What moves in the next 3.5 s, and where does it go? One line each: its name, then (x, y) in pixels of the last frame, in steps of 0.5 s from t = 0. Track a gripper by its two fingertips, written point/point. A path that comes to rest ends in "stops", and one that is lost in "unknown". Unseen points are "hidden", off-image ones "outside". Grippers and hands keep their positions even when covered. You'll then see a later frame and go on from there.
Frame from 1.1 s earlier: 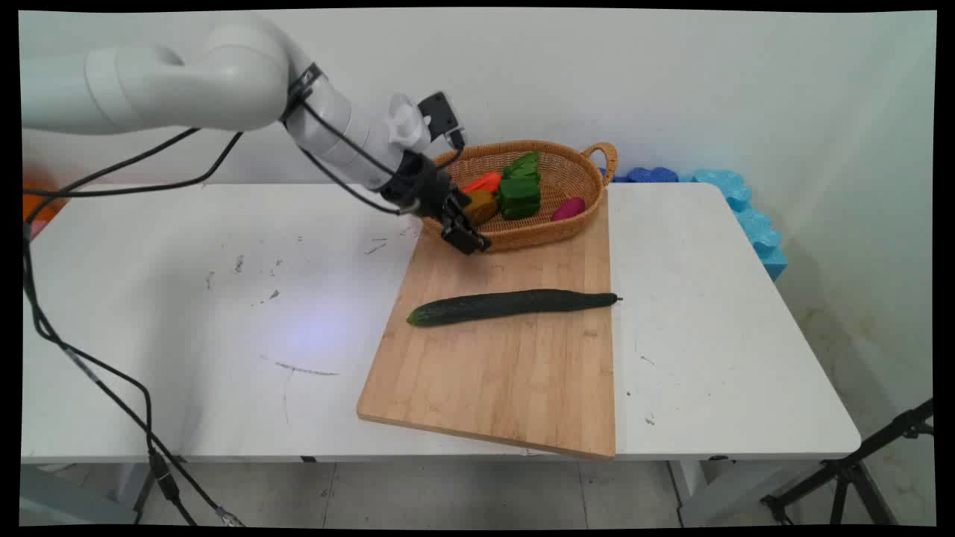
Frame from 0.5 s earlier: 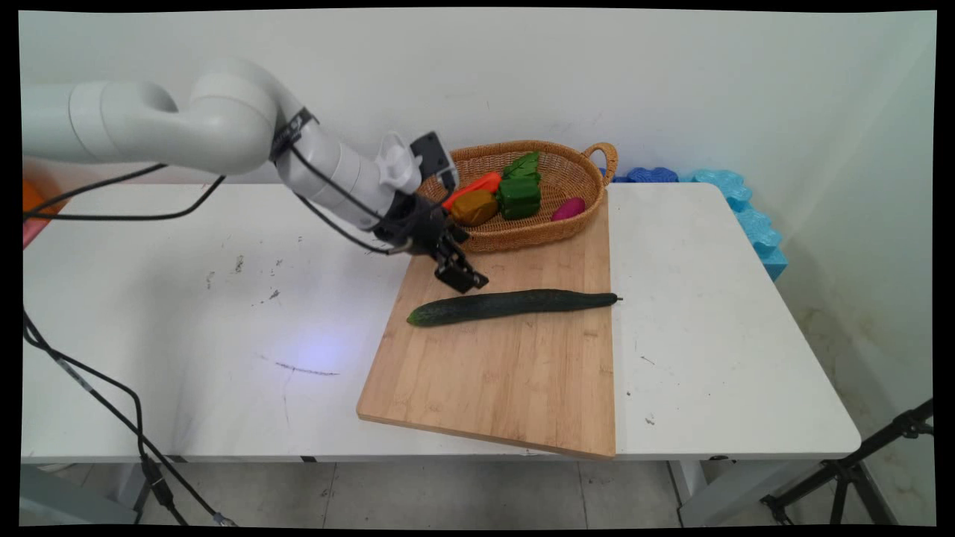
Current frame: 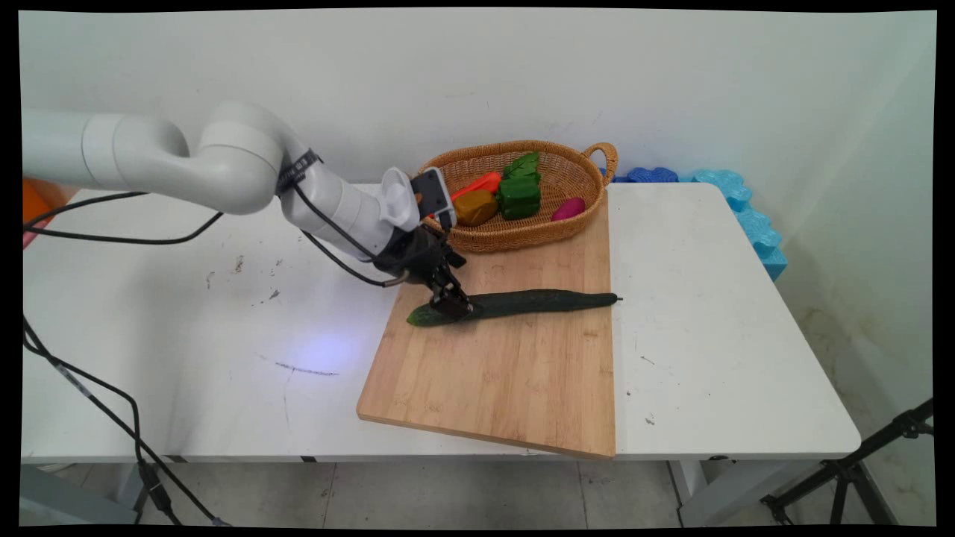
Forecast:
long green cucumber: (512, 304) (511, 299) (512, 303) (524, 295) (528, 251) (509, 194) (495, 168) (500, 190)
black robot gripper: (455, 316)/(473, 309) (453, 320)/(475, 309) (454, 324)/(476, 309) (458, 315)/(482, 300) (460, 272)/(485, 257) (450, 216)/(470, 200) (446, 191)/(461, 174) (460, 211)/(474, 197)

